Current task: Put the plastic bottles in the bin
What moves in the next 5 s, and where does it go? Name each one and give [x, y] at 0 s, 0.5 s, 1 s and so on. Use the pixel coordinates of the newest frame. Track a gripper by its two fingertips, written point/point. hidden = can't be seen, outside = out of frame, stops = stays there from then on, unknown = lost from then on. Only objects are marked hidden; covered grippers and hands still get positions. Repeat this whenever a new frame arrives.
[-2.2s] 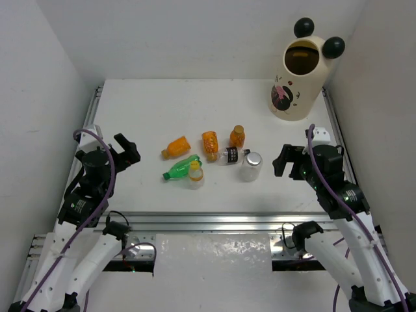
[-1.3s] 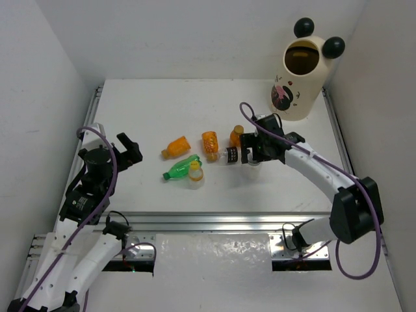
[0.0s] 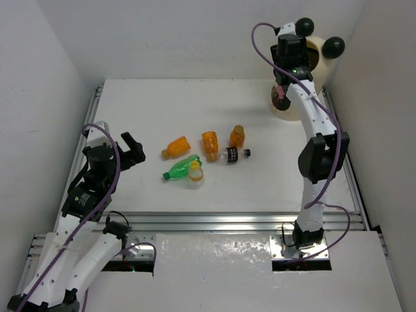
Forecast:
clear bottle with yellow cap: [196, 175] [196, 175] [196, 175] [196, 175] [209, 175] [230, 173] [237, 154] hidden hidden hidden hidden
robot's left gripper: [117, 153]/[141, 144] [121, 152]/[145, 145] [171, 160]/[194, 159] [189, 167]/[202, 166] [204, 167]/[211, 167] [228, 168]/[234, 170] [209, 133]/[233, 136] [155, 141]/[180, 136] [170, 154]/[194, 152] [169, 160]/[193, 156] [166, 149]/[189, 145]
robot's right gripper: [288, 61]/[304, 58] [283, 58]/[308, 54] [248, 118]/[272, 116] [244, 146]/[265, 143] [231, 170]/[243, 159] [223, 179]/[225, 172] [225, 159]/[230, 152] [274, 60]/[286, 58] [286, 40]/[297, 38] [285, 40]/[307, 35] [258, 67]/[283, 61]

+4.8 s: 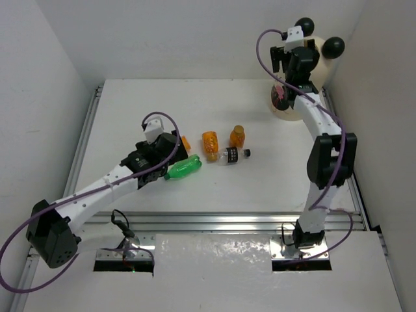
green bottle: [183, 168] [183, 168] [184, 170] [198, 175] [222, 162] [227, 156] [261, 86] hidden hidden hidden hidden
robot's left gripper: [159, 156]/[182, 149] [172, 141]/[193, 145] [178, 169]/[193, 174] [195, 177]/[206, 182] [226, 168]/[231, 176] [227, 163]/[235, 176] [170, 150]/[194, 154] [164, 164]/[187, 168] [165, 157]/[189, 160] [169, 138]/[189, 143] [169, 147]/[185, 152]
robot's right gripper: [280, 54]/[304, 50] [234, 120]/[251, 109] [236, 147]/[250, 135] [233, 149]/[246, 142] [230, 152]/[234, 144] [224, 151]/[226, 145] [260, 73]/[275, 69] [293, 44]/[308, 40] [286, 40]/[312, 35] [269, 72]/[292, 69] [239, 124]/[255, 116]

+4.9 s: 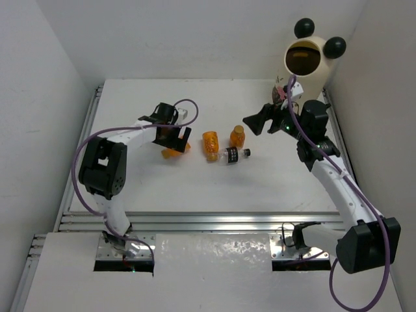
plain orange bottle: [177, 148] [180, 145] [207, 134] [211, 133] [220, 126] hidden hidden hidden hidden hidden hidden
patterned orange bottle: [210, 146] [210, 146] [210, 146] [210, 146] [210, 146] [210, 146] [210, 146] [210, 146] [209, 146] [196, 150] [196, 153]
robot's left gripper: [167, 145]/[185, 151] [176, 146]/[185, 149] [213, 134]/[218, 144] [215, 139]/[218, 148] [199, 125]/[213, 137] [164, 139]/[185, 137] [170, 145]/[190, 142] [194, 142]/[215, 138] [202, 146]/[218, 144] [182, 153]/[195, 152] [198, 149]/[205, 158]
robot's right gripper: [244, 118]/[261, 111] [238, 127]/[253, 120] [227, 130]/[235, 125] [206, 134]/[214, 126] [213, 122]/[224, 117] [272, 39]/[289, 36] [285, 51]/[308, 46] [253, 69]/[280, 64] [246, 118]/[268, 114] [230, 128]/[245, 122] [198, 149]/[206, 140]

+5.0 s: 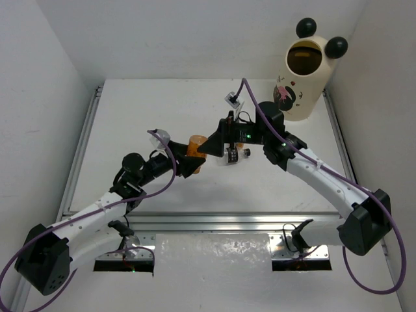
patterned orange bottle: [196, 153] [198, 153] [258, 70] hidden hidden hidden hidden hidden hidden hidden hidden
clear bottle with black label: [233, 155] [233, 155] [233, 155] [233, 155] [233, 155] [233, 155] [232, 165] [231, 150] [231, 140] [255, 103] hidden
robot's left gripper: [198, 149]/[205, 158] [195, 145]/[206, 160] [158, 148]/[178, 145] [170, 171]/[189, 170] [197, 154]/[215, 158] [227, 136]/[239, 150] [228, 158]/[232, 164] [225, 158]/[231, 165] [226, 144]/[232, 151] [210, 133]/[231, 139] [187, 156]/[209, 157]
robot's right gripper: [198, 149]/[207, 140] [195, 149]/[201, 143] [250, 68]/[265, 62] [289, 51]/[303, 46] [265, 70]/[290, 63] [248, 134]/[267, 127] [251, 136]/[269, 127] [243, 141]/[258, 135] [235, 136]/[240, 133] [242, 114]/[245, 113] [299, 53]/[306, 53]

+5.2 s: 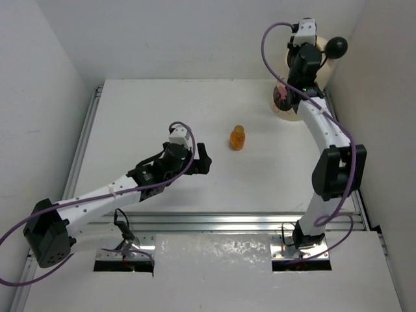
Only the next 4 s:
small orange bottle with gold cap: [237, 138] [237, 138] [237, 138] [238, 136] [240, 126] hidden hidden [299, 66] [298, 65]
robot's left gripper: [189, 158]/[211, 159] [199, 146]/[221, 148] [150, 153]/[174, 144] [143, 164]/[168, 161] [148, 164]/[173, 163] [151, 165]/[176, 165] [154, 165]/[178, 166] [149, 164]/[174, 164] [117, 162]/[143, 152]
robot's right gripper: [305, 43]/[311, 42] [285, 56]/[309, 55] [234, 111]/[255, 107] [233, 136]/[246, 133] [240, 117]/[251, 114] [295, 46]/[309, 46] [290, 63]/[314, 63] [290, 58]/[318, 60] [266, 154]/[288, 152]

